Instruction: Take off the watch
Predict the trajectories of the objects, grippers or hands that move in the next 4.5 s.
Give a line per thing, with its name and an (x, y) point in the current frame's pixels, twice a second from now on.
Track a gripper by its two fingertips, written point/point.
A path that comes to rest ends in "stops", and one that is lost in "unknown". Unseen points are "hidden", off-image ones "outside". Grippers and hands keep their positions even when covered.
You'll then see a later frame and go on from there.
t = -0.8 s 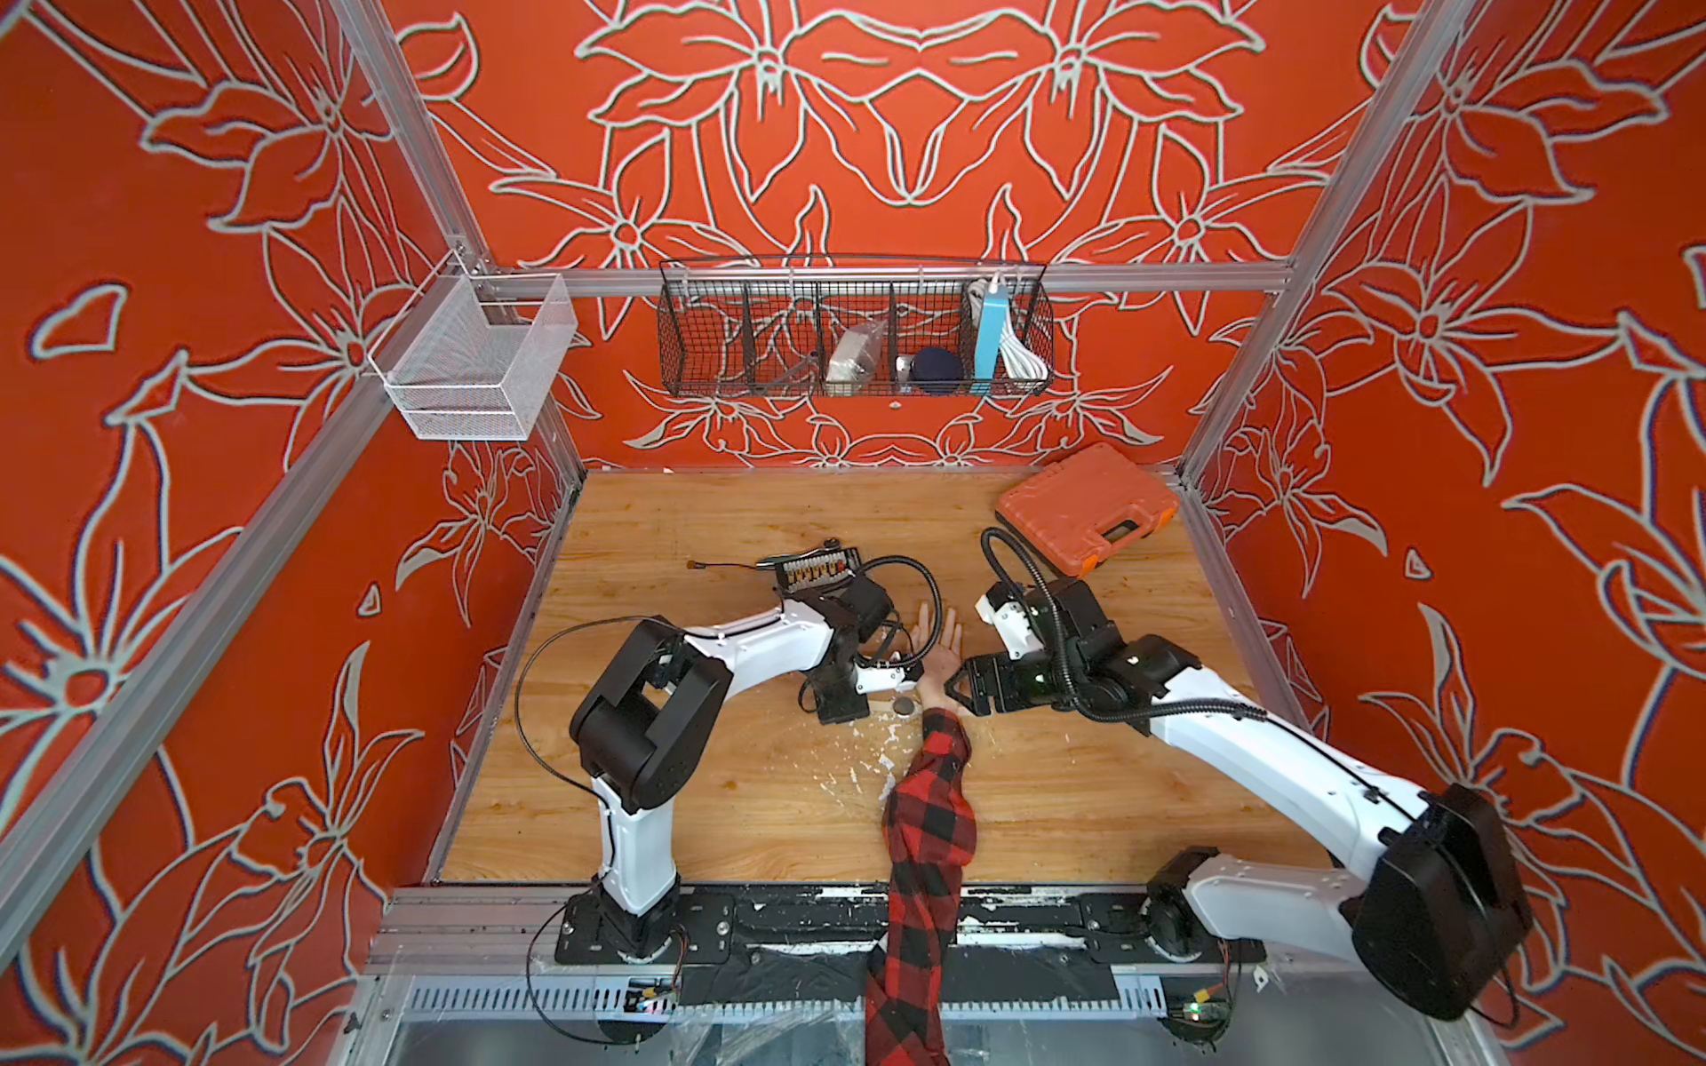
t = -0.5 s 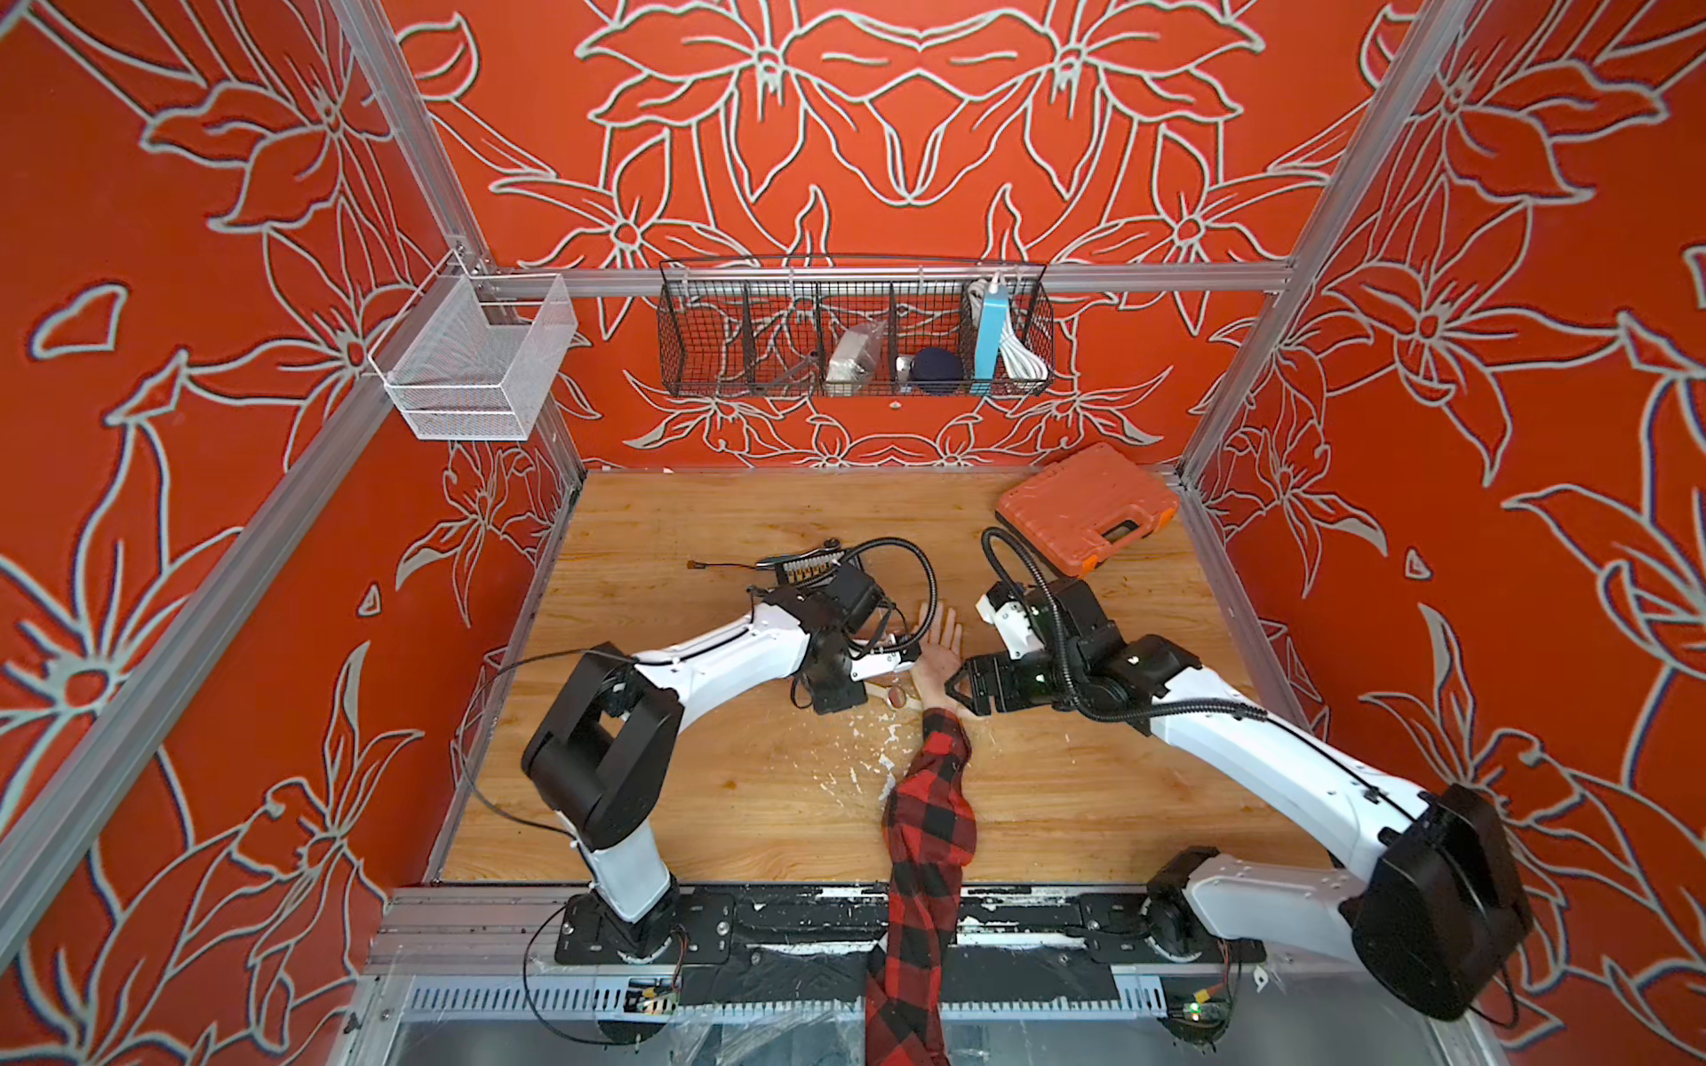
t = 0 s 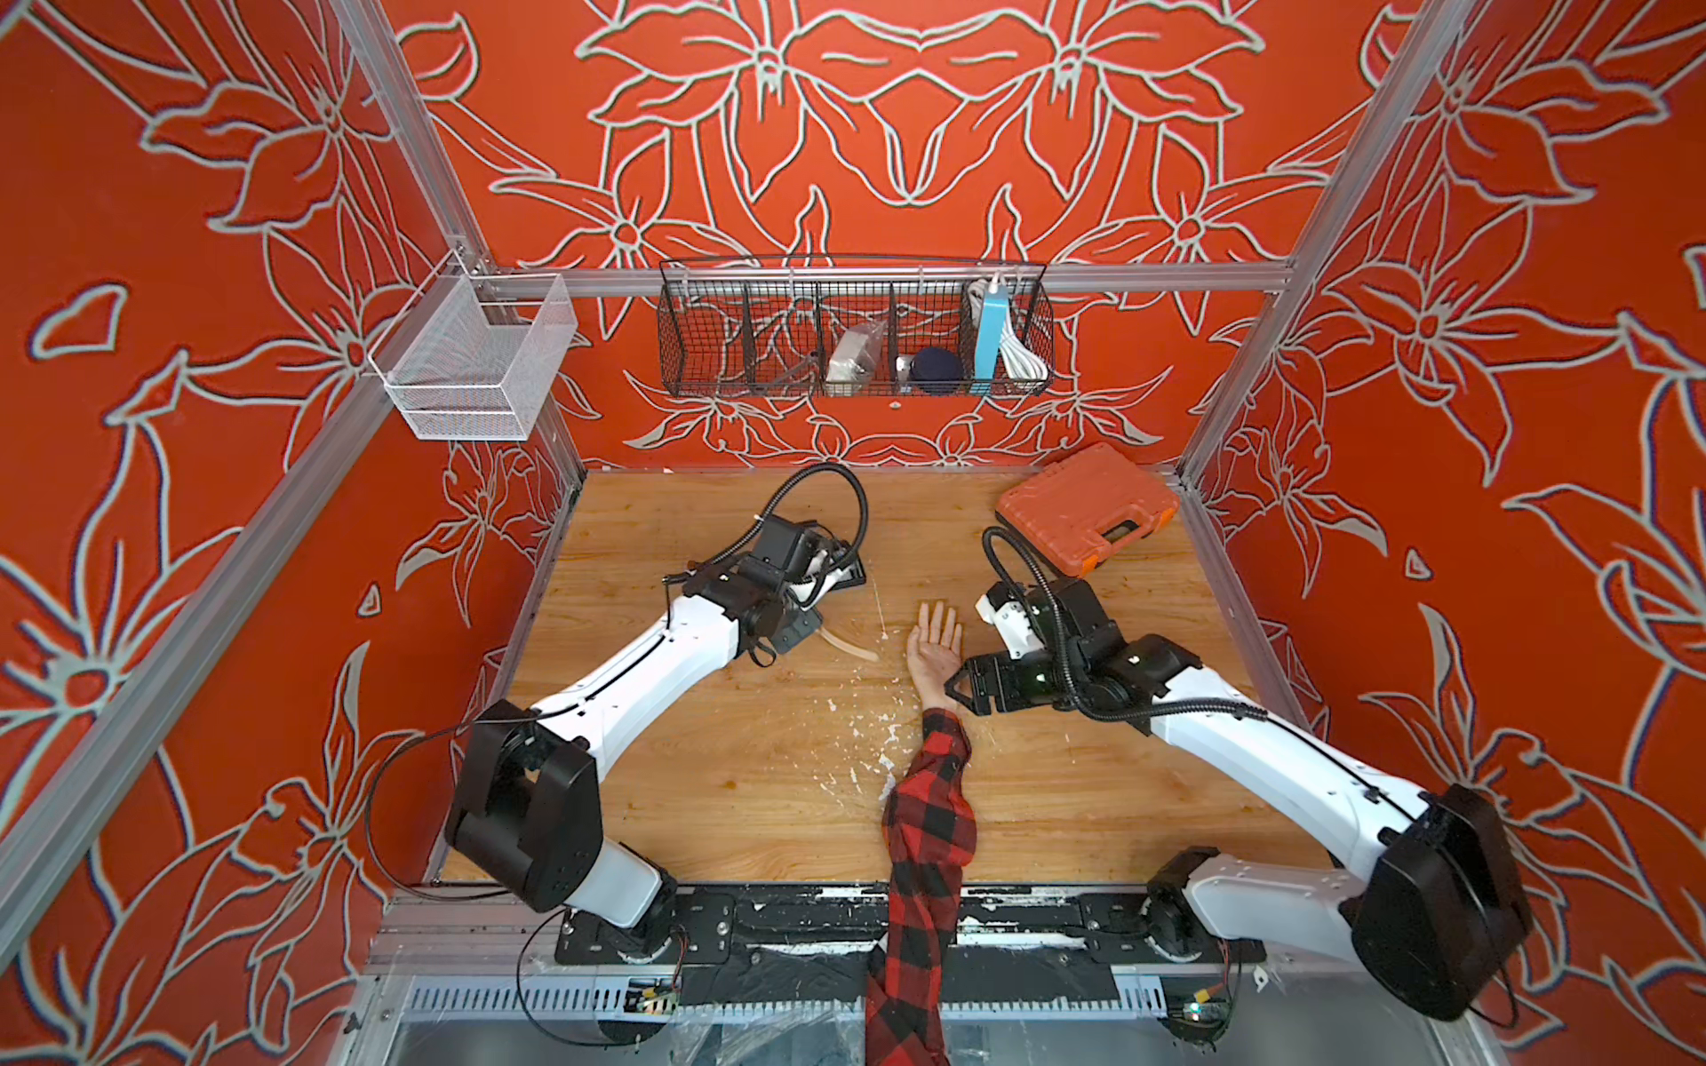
tan-strapped wristwatch: (840, 640) (768, 602) hidden (831, 674) stops
robot's left gripper: (790, 603)/(790, 604) (712, 573)/(714, 574) (777, 621)/(777, 622) (806, 669)/(808, 679) (823, 666)/(830, 688) (787, 608)/(825, 630) (682, 611)/(743, 618) (646, 626)/(710, 620) stops
robot's right gripper: (947, 689)/(991, 681) (946, 690)/(989, 683) (943, 694)/(987, 687) (944, 695)/(987, 688) (944, 695)/(987, 688) (983, 656)/(1041, 650) (1097, 611)/(1167, 615) stops

